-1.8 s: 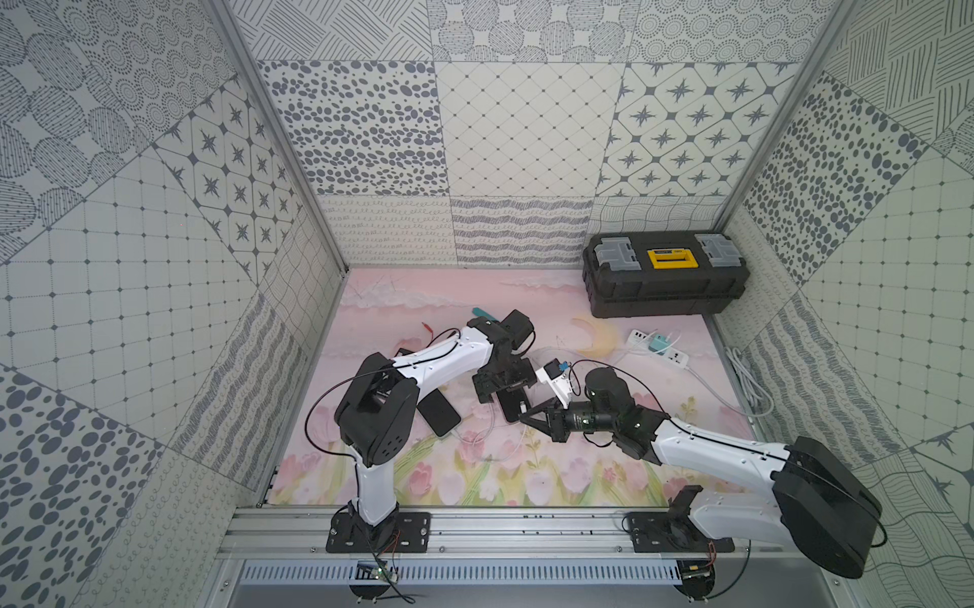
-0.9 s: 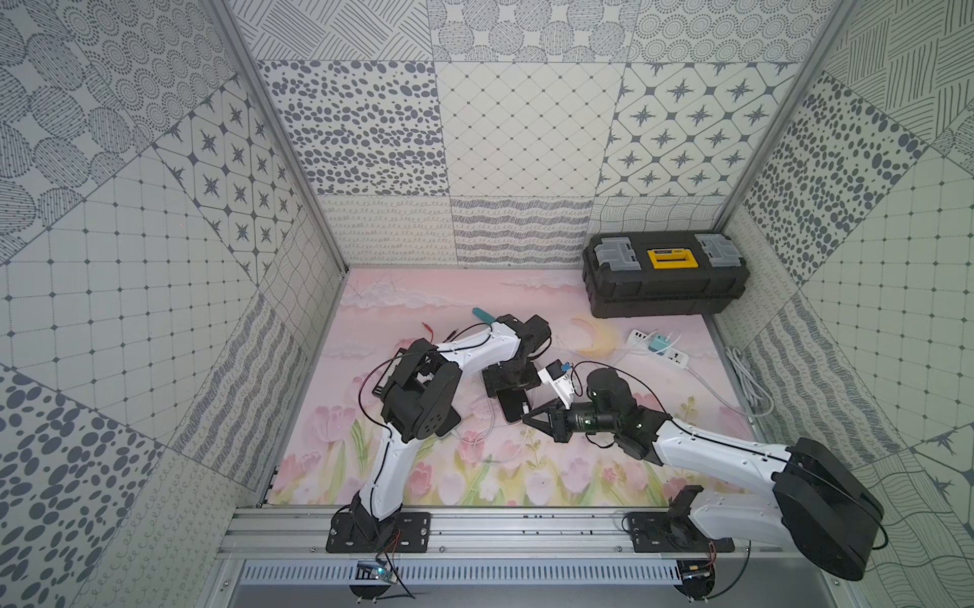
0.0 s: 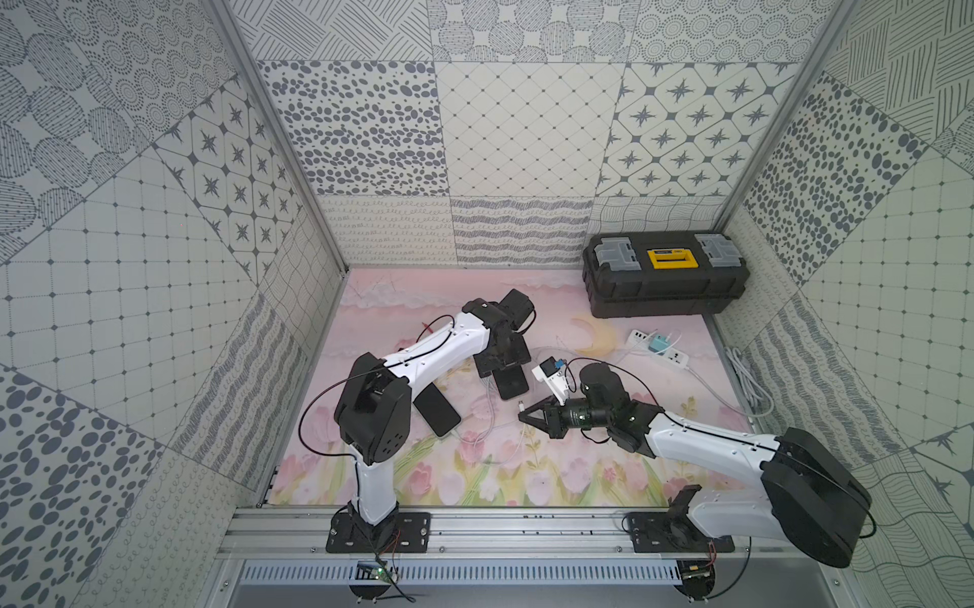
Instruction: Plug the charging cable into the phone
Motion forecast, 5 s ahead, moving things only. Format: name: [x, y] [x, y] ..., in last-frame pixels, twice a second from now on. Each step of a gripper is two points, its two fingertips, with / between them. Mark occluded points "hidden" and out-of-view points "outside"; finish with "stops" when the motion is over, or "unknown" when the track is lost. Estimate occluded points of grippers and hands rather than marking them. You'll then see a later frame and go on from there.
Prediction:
black smartphone: [507, 374] [485, 363] [483, 368] stops
robot's left gripper: [492, 371]/[520, 362] [470, 361]/[499, 347] [468, 368]/[496, 354] stops
robot's right gripper: [520, 417]/[521, 416] [508, 408]/[509, 407] [500, 408]/[502, 407] stops

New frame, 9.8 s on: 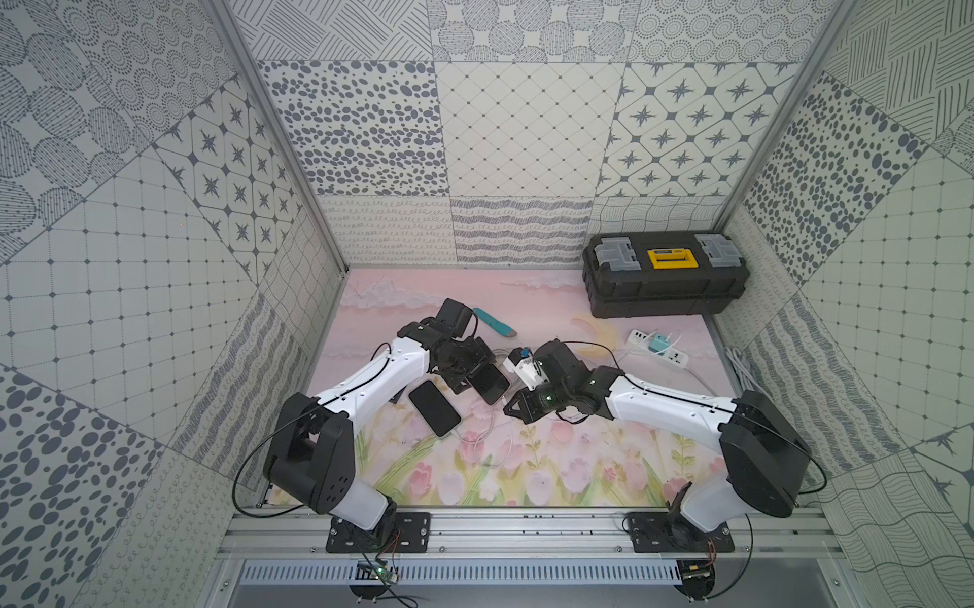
robot's right gripper: [505, 410]/[507, 409] [505, 412]/[506, 411] [506, 410]/[507, 409] [507, 409]/[508, 408] [504, 407]/[505, 406] [504, 407]/[505, 406] [505, 406]/[506, 406] [497, 390]/[509, 384] [515, 386]/[528, 380] stops

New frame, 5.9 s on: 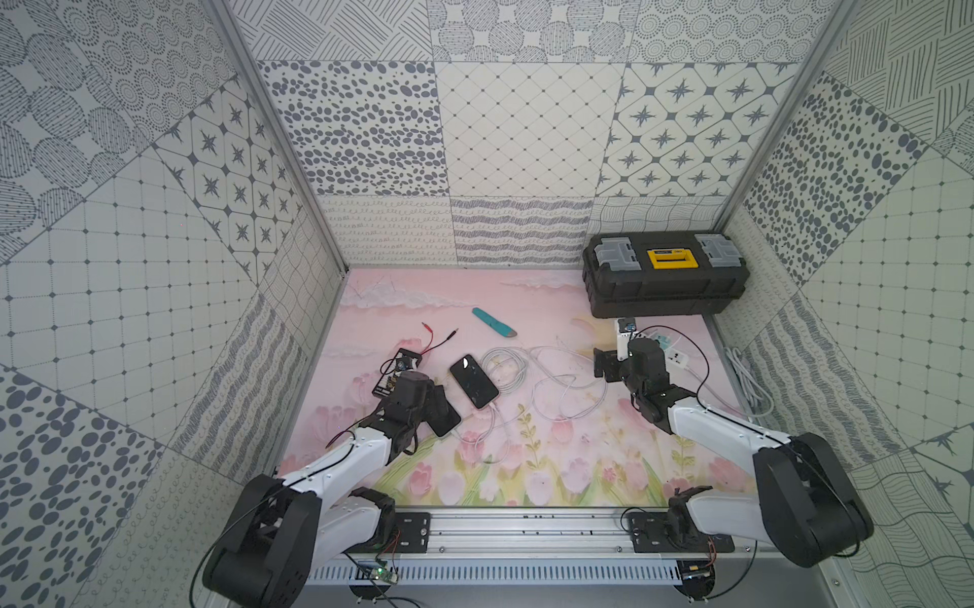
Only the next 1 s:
robot's left gripper: [403, 399]/[439, 391] [399, 371]/[434, 367] [402, 357]/[436, 355]
robot's right gripper: [597, 350]/[632, 346] [628, 346]/[663, 349] [624, 342]/[659, 344]

